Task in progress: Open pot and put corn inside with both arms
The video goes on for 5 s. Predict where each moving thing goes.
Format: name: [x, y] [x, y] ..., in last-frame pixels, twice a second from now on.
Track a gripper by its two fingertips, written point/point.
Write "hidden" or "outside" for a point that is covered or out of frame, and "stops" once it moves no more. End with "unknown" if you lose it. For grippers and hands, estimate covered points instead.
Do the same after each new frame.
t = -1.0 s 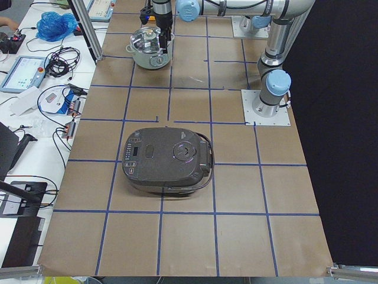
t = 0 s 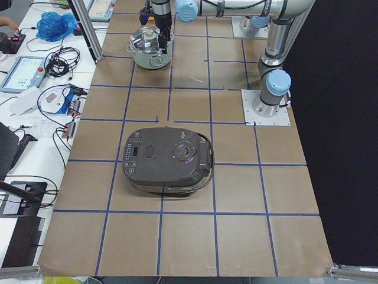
glass pot lid: [151, 40] [151, 40] [151, 40] [151, 40] [149, 40] [145, 41] [142, 42] [141, 58] [141, 81] [142, 99] [143, 101]
left gripper: [164, 53]/[164, 48] [155, 42]/[155, 37] [147, 31]/[147, 27] [148, 34]/[148, 30] [148, 36]/[148, 32] [144, 37]/[144, 33] [140, 38]/[141, 34] [139, 55]/[140, 50] [140, 78]/[140, 73] [140, 96]/[140, 91] [139, 94]/[140, 88]
right gripper: outside outside outside outside [151, 19]/[151, 15] outside outside outside outside [147, 40]/[147, 36] [148, 40]/[148, 36]

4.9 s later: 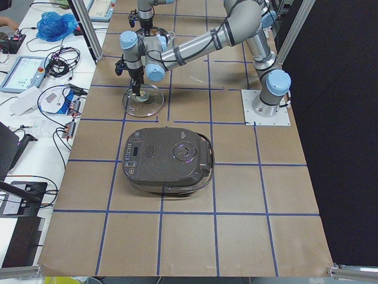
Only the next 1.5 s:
left gripper: [138, 96]/[138, 91] [151, 73]/[151, 68] [162, 52]/[162, 47] [162, 52]/[162, 46]

